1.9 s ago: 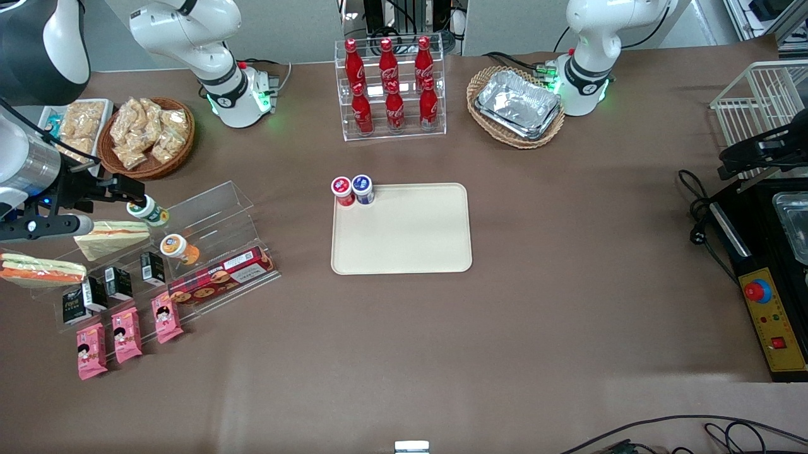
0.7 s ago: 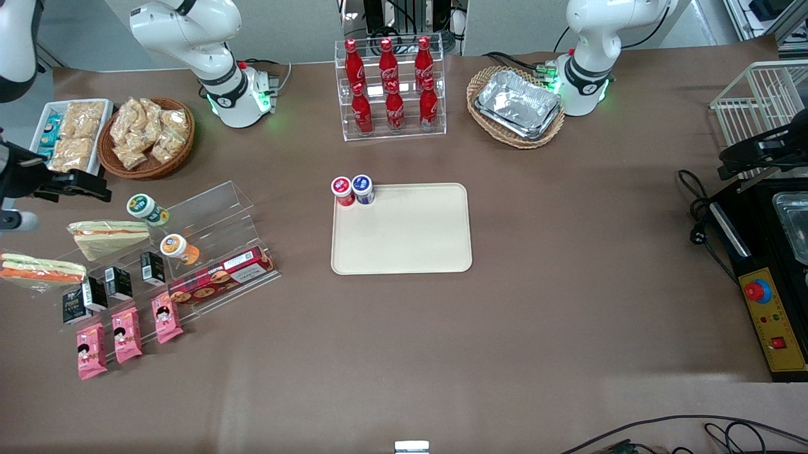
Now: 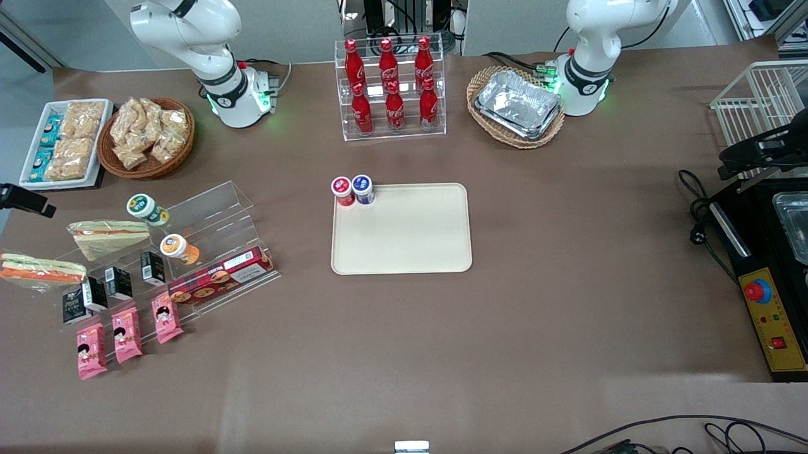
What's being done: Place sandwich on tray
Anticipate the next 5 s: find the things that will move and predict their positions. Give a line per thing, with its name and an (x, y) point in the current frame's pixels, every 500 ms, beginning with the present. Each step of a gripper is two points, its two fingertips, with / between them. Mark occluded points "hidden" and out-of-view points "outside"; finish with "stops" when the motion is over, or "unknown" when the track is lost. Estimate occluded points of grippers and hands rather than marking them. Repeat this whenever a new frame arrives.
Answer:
gripper: (7, 205)/(52, 213) outside/(29, 219) outside/(30, 224) outside/(24, 229) outside/(7, 237) outside outside (10, 237)/(13, 273) (14, 241)/(17, 278) (18, 245)/(20, 281) (19, 253)/(21, 288)

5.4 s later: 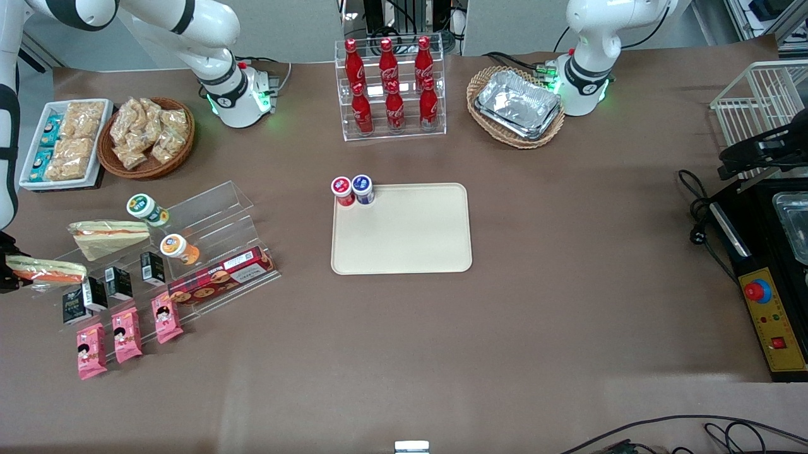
wrapped sandwich with orange filling: (42, 271) (25, 271) (20, 275) (72, 289) (164, 290) (253, 277) (328, 261) (369, 255) (376, 261) (381, 262) (387, 260)
gripper: (26, 261)/(27, 284) (12, 270)/(16, 280) outside (49, 300)/(58, 301) (136, 305)/(144, 307) (236, 286)/(242, 291) (314, 263)/(318, 269) (365, 250)/(369, 256) (364, 260)/(368, 266) (372, 260)/(374, 266) (377, 257)/(381, 265)

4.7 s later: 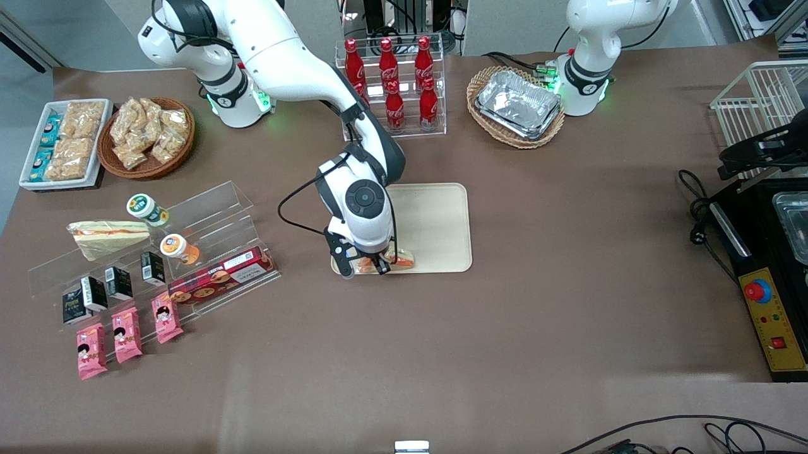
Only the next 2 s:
gripper: (376, 258)/(379, 264) (378, 254)/(383, 266) (366, 253)/(383, 280) (315, 263)/(341, 288) (242, 268)/(275, 285)

